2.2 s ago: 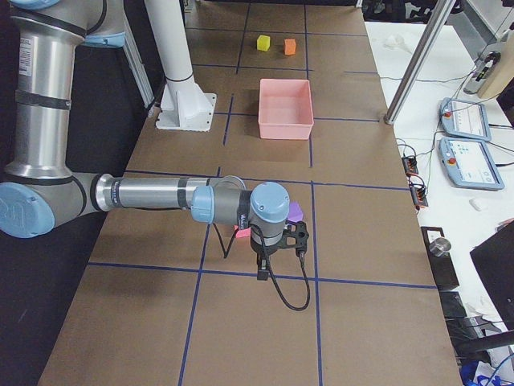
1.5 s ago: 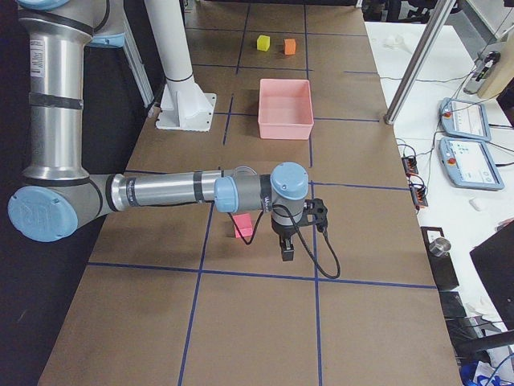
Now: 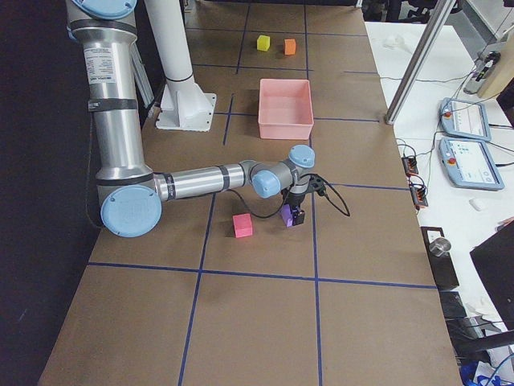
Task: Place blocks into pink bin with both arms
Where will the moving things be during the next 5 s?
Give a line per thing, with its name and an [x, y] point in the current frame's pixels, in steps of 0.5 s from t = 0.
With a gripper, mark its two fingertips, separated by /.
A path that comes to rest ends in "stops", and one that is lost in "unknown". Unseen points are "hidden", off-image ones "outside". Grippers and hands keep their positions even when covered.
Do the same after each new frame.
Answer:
purple block: [291, 215] [297, 194] [304, 174] [302, 139] [294, 96] [286, 103] [280, 112] stops
robot's left gripper: outside outside outside outside outside [295, 0]/[290, 7] [293, 20]/[293, 26] [292, 30]/[294, 37] [289, 37]/[292, 43] [285, 45]/[287, 52] [285, 49]/[286, 53]
robot's right gripper: [286, 205]/[295, 223] [288, 207]/[294, 219] [296, 183]/[302, 194] [302, 132]/[304, 142] [294, 94]/[291, 102] [292, 81]/[287, 93] [301, 90]/[299, 103] [316, 99]/[317, 114] [321, 109]/[324, 124] stops

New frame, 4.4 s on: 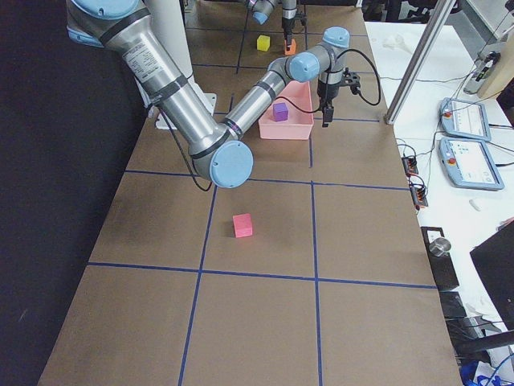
pink-red block: [243, 225] [243, 225] [243, 225] [243, 225] [243, 225] [243, 225] [243, 226] [243, 226] [244, 224] [248, 212] [262, 170]
orange block: [290, 47] [297, 47] [303, 48] [310, 49] [301, 77] [294, 99] [295, 98] stops
robot's left gripper: [286, 44]/[288, 50] [285, 49]/[286, 53] [293, 47]/[294, 51] [303, 50]/[304, 54] [296, 72]/[298, 76] [288, 76]/[292, 84] [288, 77]/[291, 84] [288, 76]/[291, 84] [288, 76]/[291, 84] [286, 73]/[288, 81] [286, 56]/[283, 64]
robot's right gripper: [321, 111]/[325, 126] [321, 111]/[324, 126] [317, 116]/[321, 131] [305, 141]/[312, 158] [288, 178]/[298, 198] [269, 198]/[275, 220] [253, 199]/[256, 220] [246, 212]/[249, 232] [240, 216]/[244, 235] [244, 209]/[246, 222] [264, 167]/[266, 179]

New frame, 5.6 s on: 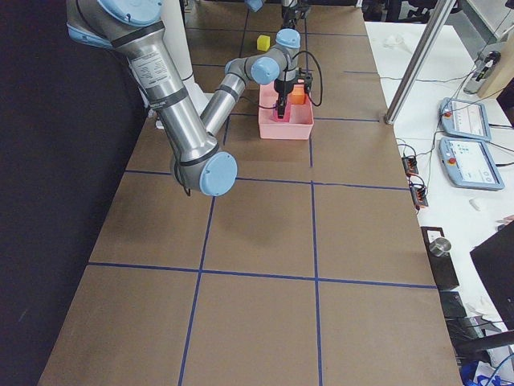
pink-red block: [281, 113] [281, 112] [283, 118] [285, 124] [285, 124] [285, 124] [285, 124] [285, 124] [285, 124] [285, 124] hidden
yellow block: [263, 43] hidden hidden [263, 43] [263, 43] [265, 42] [269, 41] [273, 39] [277, 46] [279, 58] hidden
robot's left gripper: [292, 36]/[285, 44] [281, 31]/[275, 38] [272, 28]/[268, 35] [271, 29]/[267, 36] [267, 34]/[263, 41] [264, 41]/[260, 48] [261, 45]/[258, 49] [269, 40]/[267, 44] [278, 44]/[278, 49] [278, 60]/[279, 65] [277, 57]/[278, 66]
robot's right gripper: [282, 108]/[281, 118] [283, 90]/[280, 99] [282, 86]/[279, 99] [280, 90]/[276, 103] [279, 93]/[275, 106] [279, 95]/[275, 108] [279, 93]/[276, 106] [281, 97]/[280, 111] [289, 113]/[291, 129] [294, 143]/[302, 161] [287, 166]/[298, 186]

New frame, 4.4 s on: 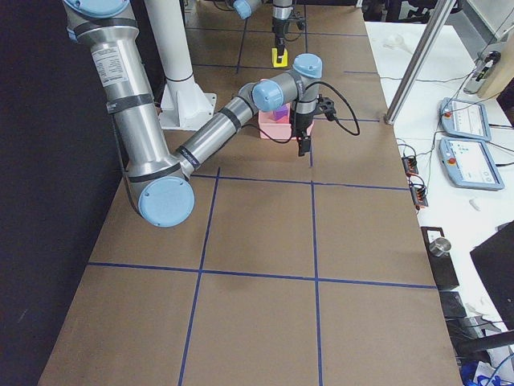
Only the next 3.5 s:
yellow block: [279, 58] hidden hidden [287, 101] stops
robot's left gripper: [277, 58]/[279, 63] [277, 58]/[279, 67] [282, 48]/[280, 56] [300, 23]/[295, 32] outside/[293, 4] outside outside outside
robot's right gripper: [294, 137]/[301, 155] [289, 163]/[299, 182] [274, 189]/[285, 211] [249, 219]/[257, 245] [248, 228]/[254, 255] stops

